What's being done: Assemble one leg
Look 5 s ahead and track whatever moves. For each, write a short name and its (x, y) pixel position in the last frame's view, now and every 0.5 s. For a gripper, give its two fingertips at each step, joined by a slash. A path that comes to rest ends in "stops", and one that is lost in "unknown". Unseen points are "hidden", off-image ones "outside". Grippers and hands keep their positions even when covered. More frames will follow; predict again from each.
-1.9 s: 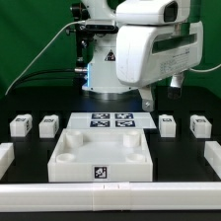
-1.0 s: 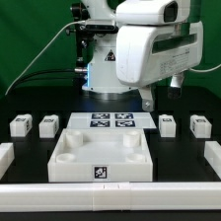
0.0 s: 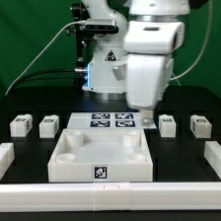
white square tabletop: (102, 154) (102, 154) (102, 154) (102, 154) (102, 154) (102, 154) (102, 154) (102, 155) (107, 157) (120, 159) (142, 163)
gripper: (149, 124)/(155, 111) (134, 125)/(142, 111) (133, 127)/(139, 114) (117, 126)/(116, 113) (106, 133)/(104, 118) (106, 136)/(105, 121) (108, 147)/(106, 131) (107, 144)/(106, 133) (106, 140)/(106, 138) (111, 140)/(111, 138) (138, 145)/(137, 143)

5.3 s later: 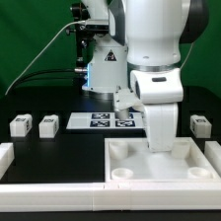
white square tabletop: (159, 166) (167, 165) stops
gripper: (153, 148)/(152, 146) (161, 148)/(160, 146) (161, 153)/(158, 141) (162, 153)/(157, 136) (162, 126)/(163, 113) (158, 121)/(168, 110) (156, 121)/(170, 111) (154, 118)/(186, 114) (172, 118)/(205, 115) (193, 120)/outside (192, 122)/outside

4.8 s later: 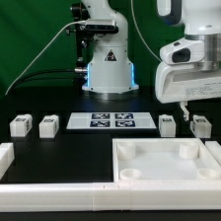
gripper: (193, 120)/outside (184, 125)/(217, 122) (182, 124)/(214, 121) (192, 126)/outside (187, 123)/(218, 122) (190, 126)/(219, 125) (185, 126)/(215, 125) (186, 129)/(217, 128) (183, 128)/(213, 127) (185, 128)/(211, 127) (192, 127)/(205, 127)

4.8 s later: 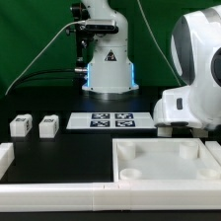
white table leg with tags: (198, 126) (197, 126) (194, 117) (191, 107) (188, 98) (185, 95) (186, 97) (188, 100) (188, 102) (184, 103) (186, 107)
gripper: (192, 127)/(205, 127) (191, 127)/(204, 127) (187, 111)/(201, 110) (186, 99)/(200, 99) (180, 99)/(194, 99) (177, 96)/(191, 96) (178, 98)/(192, 98) (181, 103)/(196, 102) (180, 100)/(196, 98) (175, 104)/(191, 102) (175, 106)/(193, 103)

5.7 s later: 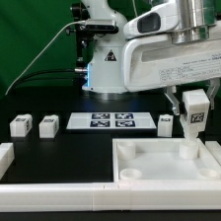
white table leg with tags: (194, 114) (195, 118) (196, 122) (197, 126) (198, 128) (200, 131) (204, 138) (207, 141) (209, 142) (211, 140) (215, 138)
gripper: (184, 113)/(202, 110) (184, 114)/(202, 111) (183, 120)/(203, 118) (186, 125)/(206, 122) (186, 126)/(205, 123) (189, 129)/(209, 126) (192, 136)/(212, 133) (195, 140)/(216, 137) (198, 139)/(218, 136) (197, 138)/(218, 135) (204, 135)/outside

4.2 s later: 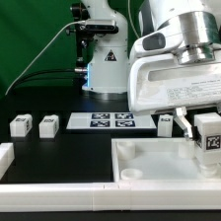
white table leg with tags: (209, 142) (213, 139) (214, 138) (212, 139) (210, 143) (210, 148) (209, 149) stops
gripper: (197, 138)/(218, 136) (199, 137)/(219, 135) (204, 131)/outside (199, 135)/(219, 133) (198, 140)/(218, 138) (199, 144)/(218, 141) (198, 144)/(218, 141) (185, 143)/outside (177, 128)/outside (157, 112)/(205, 106) (157, 113)/(205, 106)

